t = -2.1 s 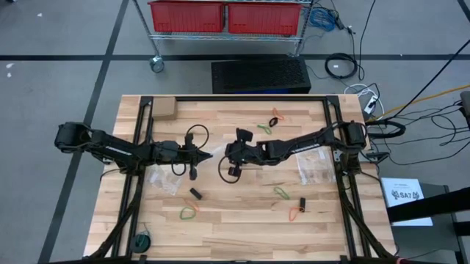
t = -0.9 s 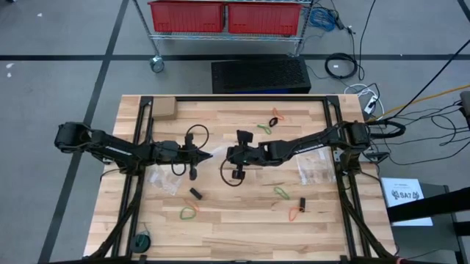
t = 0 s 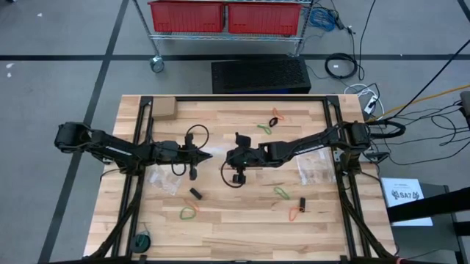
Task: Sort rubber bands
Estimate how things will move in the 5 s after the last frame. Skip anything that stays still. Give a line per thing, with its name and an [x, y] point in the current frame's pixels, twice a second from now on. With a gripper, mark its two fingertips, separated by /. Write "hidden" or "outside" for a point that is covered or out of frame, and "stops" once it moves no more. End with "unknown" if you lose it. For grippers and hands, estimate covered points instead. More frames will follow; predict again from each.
clear plastic zip bag: [223, 154] [224, 154] [224, 154] [223, 154] [225, 152] [227, 152] [231, 153] [234, 153] [234, 154] [236, 157] [239, 163]
robot's left gripper: [212, 156]/[212, 156] [212, 156]/[212, 156] [212, 156]/[212, 156] [212, 156]/[212, 156] [213, 155]/[213, 155] [218, 155]/[218, 155] [221, 155]/[221, 155] [225, 154]/[225, 154] [225, 153]/[225, 153] [225, 157]/[225, 157] [230, 161]/[230, 161]
robot's right gripper: [227, 161]/[227, 159] [227, 158]/[228, 154] [228, 156]/[228, 156] [228, 156]/[228, 156] [223, 159]/[223, 159] [228, 147]/[228, 147] [222, 152]/[222, 152] [230, 154]/[230, 154] [220, 160]/[220, 160] [235, 166]/[235, 166] [231, 164]/[231, 163]

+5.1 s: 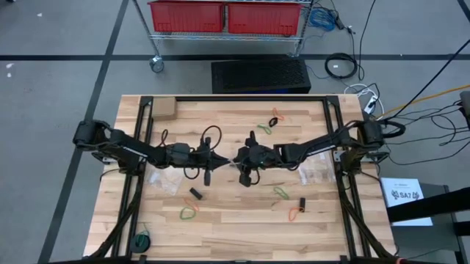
robot's right gripper: [230, 164]/[230, 162] [227, 167]/[228, 160] [233, 166]/[234, 160] [223, 163]/[223, 161] [217, 172]/[217, 162] [230, 177]/[230, 168] [237, 174]/[237, 161] [240, 171]/[241, 158] [242, 165]/[243, 150] [258, 152]/[260, 137] [275, 130]/[278, 118]

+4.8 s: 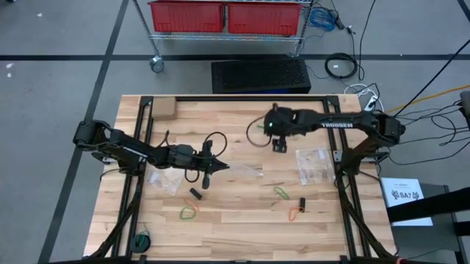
black hair tie: hidden hidden hidden hidden [248, 149] [240, 159] [241, 162] [244, 164] stops
robot's right gripper: [273, 139]/[275, 126] [270, 125]/[273, 115] [271, 126]/[272, 121] [269, 121]/[269, 121] [256, 141]/[256, 141] [240, 164]/[240, 164] [241, 166]/[241, 166] [246, 165]/[246, 165] [247, 169]/[248, 168] [243, 168]/[245, 162] [243, 170]/[244, 167]

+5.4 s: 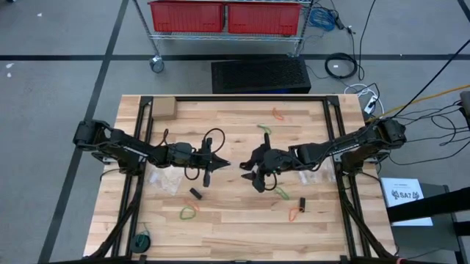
black hair tie: [245, 166] [245, 167] [245, 167] [245, 167] hidden hidden hidden hidden hidden hidden [233, 172]
robot's right gripper: [242, 175]/[245, 165] [239, 176]/[242, 166] [244, 173]/[244, 168] [246, 168]/[246, 168] [239, 163]/[239, 163] [236, 165]/[237, 164] [232, 173]/[234, 163] [232, 173]/[232, 171] [231, 164]/[232, 163] [226, 172]/[229, 164] [231, 172]/[233, 163]

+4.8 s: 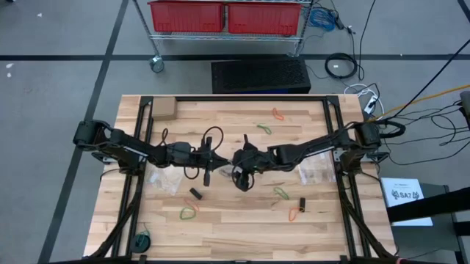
clear plastic zip bag: [236, 169] [242, 169] stops
black hair tie: [226, 173] [246, 170] [250, 170] stops
orange rubber band: [295, 213] [295, 213] [295, 213] [295, 213] [295, 213] [295, 213] [294, 213] [293, 213] [293, 213] [293, 213] [283, 214]
robot's right gripper: [228, 174]/[231, 165] [241, 170]/[243, 160] [262, 172]/[266, 163] [298, 197]/[306, 191] [297, 204]/[306, 200] [299, 203]/[305, 201] [297, 207]/[300, 205] [297, 201]/[298, 201] [294, 203]/[300, 200] [298, 201]/[298, 200] [278, 198]/[278, 198]

